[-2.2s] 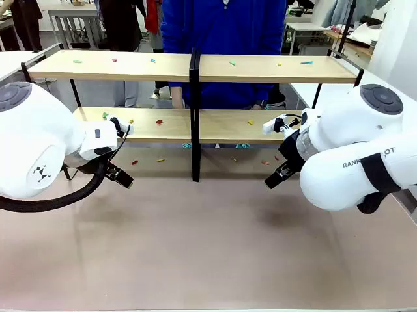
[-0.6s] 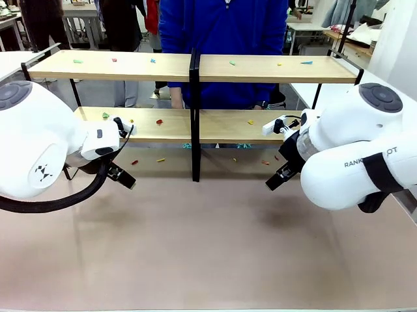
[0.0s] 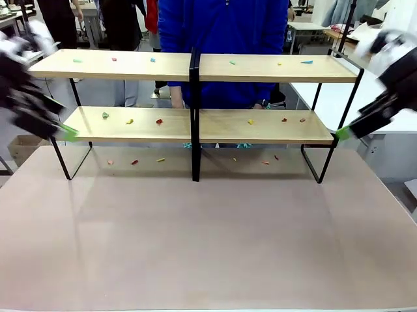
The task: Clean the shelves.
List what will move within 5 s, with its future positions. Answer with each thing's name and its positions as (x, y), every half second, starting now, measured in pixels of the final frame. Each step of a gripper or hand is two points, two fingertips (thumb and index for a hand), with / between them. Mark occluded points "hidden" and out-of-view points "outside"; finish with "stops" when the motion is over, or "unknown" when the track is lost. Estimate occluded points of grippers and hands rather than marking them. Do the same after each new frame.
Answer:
turquoise microfiber duster with handle: (207, 135) (207, 135) (211, 124) (225, 81) hidden hidden hidden hidden (151, 2) (149, 9) (149, 13)
hand on the left: (185, 125)/(180, 133) (185, 123)/(181, 131) (190, 108)/(186, 117) (199, 45)/(198, 52) (166, 0)/(171, 0) outside (163, 0)/(168, 0) (163, 0)/(175, 0) (164, 3)/(181, 2) (166, 10)/(185, 8) (167, 12)/(185, 9)
robot's left gripper: (93, 155)/(82, 132) outside outside outside outside outside outside outside outside outside outside
robot's right gripper: (339, 132)/(318, 149) (384, 91)/(361, 113) (381, 83)/(358, 105) (374, 87)/(353, 109) (370, 88)/(350, 110) (360, 82)/(341, 103) (357, 77)/(338, 97) (357, 66)/(337, 85) (365, 51)/(343, 65) (379, 58)/(351, 59) (379, 58)/(350, 58)

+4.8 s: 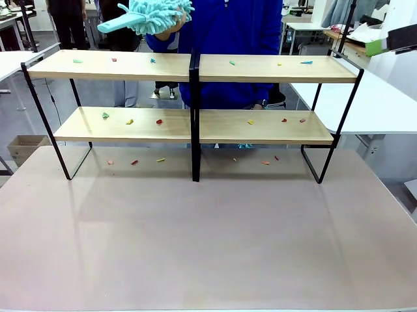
turquoise microfiber duster with handle: (150, 16) (149, 10) (149, 10) (150, 11) (151, 13) (151, 12) (153, 13) (154, 10) (155, 9) (156, 7) (151, 6)
hand on the left: (167, 14)/(185, 11) (167, 10)/(185, 6) (167, 9)/(186, 6) (168, 8)/(186, 4) (168, 9)/(187, 5) (168, 9)/(186, 5) (169, 9)/(188, 5) (171, 6)/(191, 3) (172, 6)/(192, 2) (174, 5)/(193, 1) (183, 13)/(201, 11)
robot's left gripper: outside outside outside outside (26, 20)/(50, 32) (35, 3)/(60, 25) outside/(118, 29) outside/(130, 36) (130, 11)/(130, 46) (138, 30)/(138, 33) (141, 26)/(141, 27)

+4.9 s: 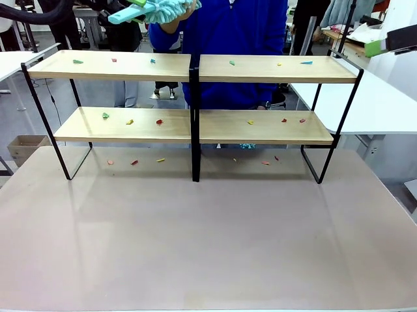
turquoise microfiber duster with handle: (158, 7) (126, 3) (101, 0) hidden hidden hidden hidden hidden (65, 196) (61, 199) (91, 195)
turquoise microfiber duster: (246, 136) (243, 136) (240, 136) hidden hidden hidden hidden hidden (231, 3) (212, 28) (219, 39)
hand on the left: (176, 5)/(195, 1) (213, 48)/(225, 50) (234, 89)/(238, 97) (193, 125)/(189, 133) (189, 137)/(185, 145) (188, 140)/(184, 147) (189, 127)/(187, 136) (200, 72)/(201, 81) (211, 17)/(214, 27) (217, 6)/(224, 21) (227, 12)/(233, 20)
hand on the right: (251, 120)/(250, 130) (257, 120)/(255, 130) (261, 122)/(260, 132) (266, 135)/(266, 146) (266, 140)/(269, 147) (263, 142)/(266, 147) (261, 137)/(263, 145) (262, 129)/(263, 137) (263, 121)/(263, 130) stops
robot's left gripper: (141, 25)/(141, 28) (142, 26)/(142, 30) (89, 17)/(90, 22) outside outside outside outside outside outside outside (31, 219)/(30, 219)

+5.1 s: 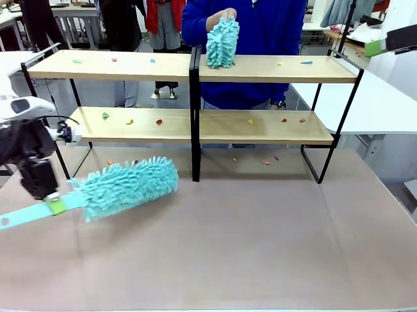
turquoise microfiber duster with handle: (99, 194) (127, 180) (131, 177) (143, 177) (147, 168) (156, 172) (143, 171) (119, 174) (106, 182) (101, 194) (93, 199)
turquoise microfiber duster: (222, 40) (254, 42) (285, 43) (306, 44) (311, 44) (323, 43) (324, 23) (270, 88) (205, 133) hidden hidden
light green paper scrap: (233, 63) hidden hidden hidden hidden (340, 162) stops
small yellow paper scrap: (280, 64) (280, 64) hidden hidden hidden (356, 176) stops
blue paper scrap: (307, 62) (307, 62) hidden hidden hidden (367, 166) hidden hidden hidden hidden hidden
hand on the left: (229, 13)/(235, 19) (248, 16)/(251, 22) (271, 21)/(269, 32) (289, 23)/(285, 36) (296, 24)/(292, 36) (299, 21)/(296, 34) (294, 23)/(292, 32) (235, 66)/(231, 75) (195, 117)/(192, 125) (192, 125)/(188, 133) (189, 135)/(184, 143)
hand on the right: (265, 120)/(265, 129) (266, 120)/(266, 129) (268, 120)/(268, 129) (271, 119)/(271, 129) (274, 119)/(274, 129) (275, 119)/(275, 129) (274, 119)/(274, 129) (273, 120)/(273, 129) outside (267, 139)/(270, 146) (265, 140)/(268, 147)
robot's left gripper: (45, 218)/(44, 218) (104, 204)/(101, 206) (114, 198)/(111, 199) (125, 200)/(123, 202) (139, 188)/(136, 189) (148, 193)/(145, 194) (144, 196)/(141, 198) (132, 199)/(128, 201) (120, 205)/(116, 207) (109, 219)/(104, 221) (97, 225)/(92, 226)

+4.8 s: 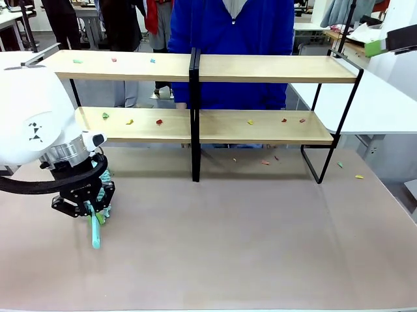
turquoise microfiber duster with handle: (94, 199) (90, 200) (89, 201) (88, 204) (79, 217) (70, 205) (72, 204) (77, 208) (74, 208) (35, 170) hidden
turquoise microfiber duster: hidden (199, 133) (203, 133) (206, 110) (210, 114) (232, 134) (256, 137) (278, 136) (296, 133) (284, 123) hidden
tiny yellow paper scrap: (235, 159) (235, 159) (235, 159) (235, 159) (235, 159) hidden hidden hidden hidden (315, 161) (315, 161)
orange paper scrap: (265, 162) (265, 162) (265, 162) (265, 162) (265, 162) (265, 162) hidden hidden hidden (319, 162) (319, 162)
maroon paper scrap: (276, 157) (276, 157) (276, 157) (276, 157) (276, 157) (276, 157) hidden hidden hidden (315, 157) (315, 157)
hand on the left: (189, 139)/(184, 146) (188, 130)/(184, 137) (192, 119)/(187, 127) (196, 80)/(191, 88) (214, 84)/(206, 87) (242, 104)/(234, 108) (257, 106)/(251, 111) (270, 105)/(265, 110) (279, 103)/(274, 109) (266, 100)/(262, 106) (224, 108)/(221, 115)
hand on the right: (265, 140)/(268, 147) outside (262, 120)/(262, 130) (265, 120)/(265, 130) (269, 119)/(269, 129) (273, 118)/(273, 128) (274, 118)/(274, 127) (275, 118)/(275, 127) (275, 118)/(275, 127) (275, 118)/(275, 128) outside
robot's left gripper: (99, 226)/(94, 227) (92, 228)/(87, 229) (86, 229)/(81, 231) (86, 230)/(81, 231) (75, 244)/(69, 245) (61, 245)/(55, 247) (37, 245)/(31, 245) (14, 239)/(14, 235) (13, 241)/(12, 237) outside outside

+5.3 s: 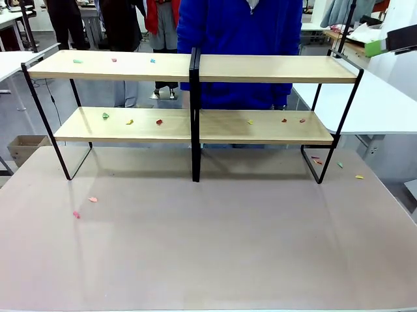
turquoise microfiber duster with handle: hidden hidden hidden hidden (42, 111) (39, 97) (0, 45) (7, 68) (20, 77) (33, 46) (68, 10)
turquoise microfiber duster: hidden hidden hidden (225, 118) (236, 77) (214, 92) (226, 99) (255, 99) (279, 99) (304, 102) (295, 90)
crumpled yellow paper scrap: (250, 122) (250, 122) (250, 122) (250, 122) (250, 122) (250, 122) (250, 122) hidden hidden hidden (311, 163)
dark pink paper scrap: (302, 120) (302, 120) (302, 120) (302, 120) (302, 120) (302, 120) (302, 120) (302, 120) (306, 120) (317, 152) (319, 160)
hand on the left: (194, 117)/(190, 125) (192, 129)/(187, 137) (190, 140)/(186, 147) (208, 93)/(207, 101) (219, 49)/(214, 54) (222, 62)/(215, 68) (227, 66)/(220, 72) (248, 68)/(242, 73) (264, 69)/(259, 74) (283, 78)/(280, 85) (264, 70)/(259, 77)
hand on the right: outside (268, 140)/(272, 147) (268, 141)/(272, 148) outside outside (278, 122)/(278, 131) (278, 122)/(278, 131) (279, 122)/(279, 131) outside (282, 121)/(282, 131) (282, 122)/(282, 131)
robot's left gripper: outside outside outside outside outside outside outside outside outside outside (7, 25)/(5, 26)

